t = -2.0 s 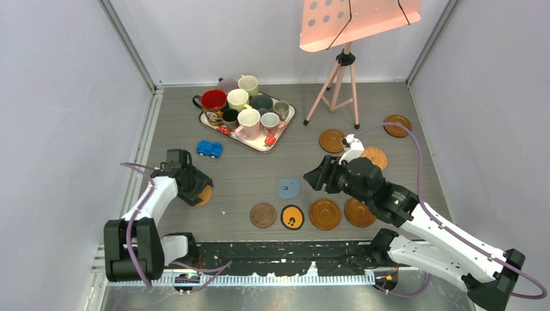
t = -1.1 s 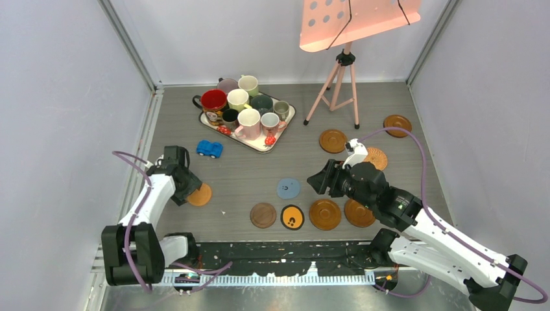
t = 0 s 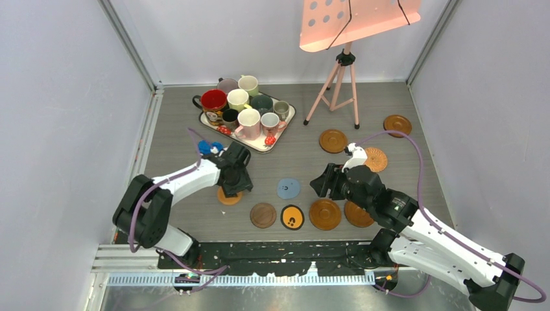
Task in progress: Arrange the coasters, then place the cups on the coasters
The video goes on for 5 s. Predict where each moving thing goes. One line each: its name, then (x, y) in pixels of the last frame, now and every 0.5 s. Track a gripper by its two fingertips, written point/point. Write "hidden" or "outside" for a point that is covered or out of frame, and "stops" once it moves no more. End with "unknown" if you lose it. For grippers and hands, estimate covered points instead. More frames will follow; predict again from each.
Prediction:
plain orange coaster: (229, 194) (232, 193) (232, 193) (233, 193) (241, 189) (255, 182) (255, 182) (256, 182) (257, 182) (260, 183) (261, 183)
robot's left gripper: (237, 194)/(249, 189) (258, 188)/(270, 184) (229, 184)/(244, 178) (217, 202)/(231, 195) (230, 195)/(241, 190) (246, 191)/(257, 187) (250, 195)/(262, 190) (236, 180)/(252, 175) (241, 179)/(257, 176) (248, 182)/(263, 179) (243, 177)/(258, 174)
robot's right gripper: (312, 183)/(326, 183) (314, 182)/(328, 182) (316, 183)/(330, 184) (316, 184)/(330, 184) (316, 184)/(330, 184) (317, 183)/(331, 183) (317, 183)/(331, 183) (317, 183)/(331, 183) (317, 182)/(332, 182) (314, 182)/(329, 182) (313, 172)/(330, 172)

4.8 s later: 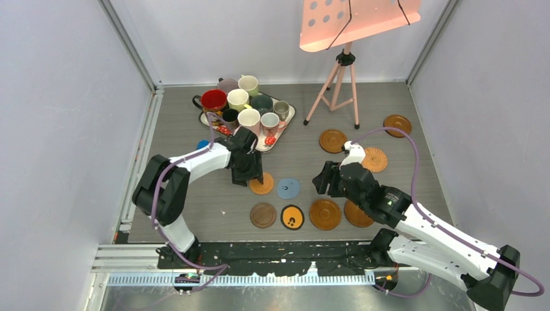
brown wooden coaster: (333, 141) (333, 141) (333, 141) (333, 141) (331, 148) (328, 163) (326, 174) (325, 179) stops
robot's left gripper: (247, 184)/(262, 181) (235, 164)/(256, 163) (219, 173)/(244, 178) (206, 177)/(232, 182) (199, 175)/(226, 180) (195, 174)/(223, 178) (195, 174)/(223, 179) (196, 174)/(223, 179) (196, 175)/(223, 179) stops
robot's right gripper: (314, 180)/(329, 180) (322, 156)/(338, 156) (337, 142)/(340, 143) (334, 136)/(338, 138) (330, 146)/(333, 147) (327, 167)/(331, 168) (321, 176)/(324, 176) (324, 181)/(327, 182) (324, 165)/(332, 167) (355, 145)/(370, 151) (357, 155)/(371, 161)

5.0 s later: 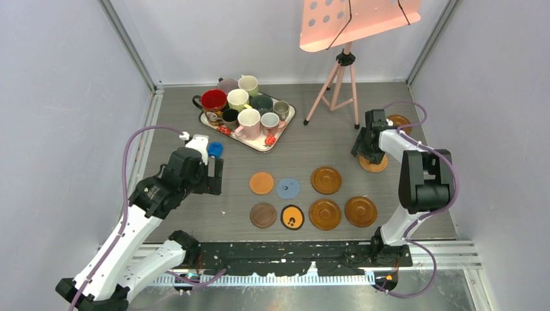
woven rattan coaster: (373, 160) (367, 156) (352, 153) (326, 152) (305, 151) stops
robot's right gripper: (357, 156)/(371, 162) (355, 149)/(368, 155) (333, 146)/(345, 151) (309, 147)/(320, 150) (291, 152)/(302, 153) (294, 148)/(307, 149) (341, 135)/(351, 139) (389, 125)/(396, 130) (396, 126)/(403, 132) (395, 117)/(401, 123) (391, 117)/(396, 123)

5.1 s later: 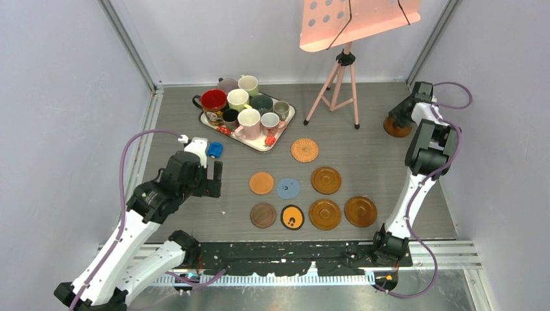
brown wooden coaster: (397, 125) (394, 138) (387, 156) (375, 162) (365, 166) (361, 176) (361, 181) stops
robot's right gripper: (391, 118)/(396, 124) (388, 133)/(393, 140) (381, 151)/(387, 158) (367, 158)/(373, 163) (356, 162)/(362, 167) (353, 173)/(359, 178) (354, 178)/(360, 183) (350, 177)/(356, 182) (350, 176)/(356, 181) (349, 175)/(356, 180) (352, 165)/(360, 170)

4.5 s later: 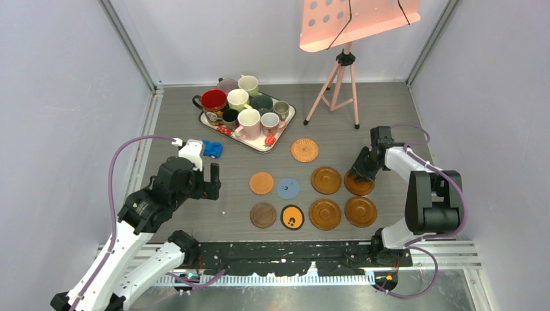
robot's right gripper: (349, 175)/(356, 180) (352, 165)/(360, 169) (339, 158)/(350, 160) (349, 200)/(357, 205) (353, 211)/(360, 216) (355, 212)/(362, 217) (356, 213)/(362, 218) stops

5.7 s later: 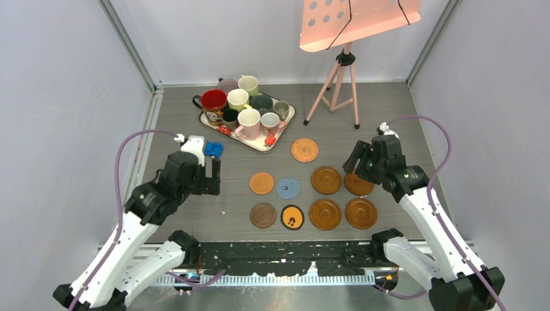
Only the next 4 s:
large pink mug: (248, 125) (248, 125) (248, 125) (248, 125) (248, 125) (249, 124) (249, 125) (245, 129) (236, 145)
robot's left gripper: (190, 176)/(218, 179) (188, 157)/(213, 149) (220, 128)/(238, 123) (231, 126)/(245, 124) (234, 134)/(245, 133) (236, 134)/(245, 134) (242, 135)/(245, 136) (238, 133)/(242, 133) (228, 141)/(232, 142)
robot's right gripper: (344, 166)/(362, 173) (335, 158)/(358, 158) (330, 163)/(351, 161) (330, 160)/(351, 159) (331, 162)/(351, 160) stops

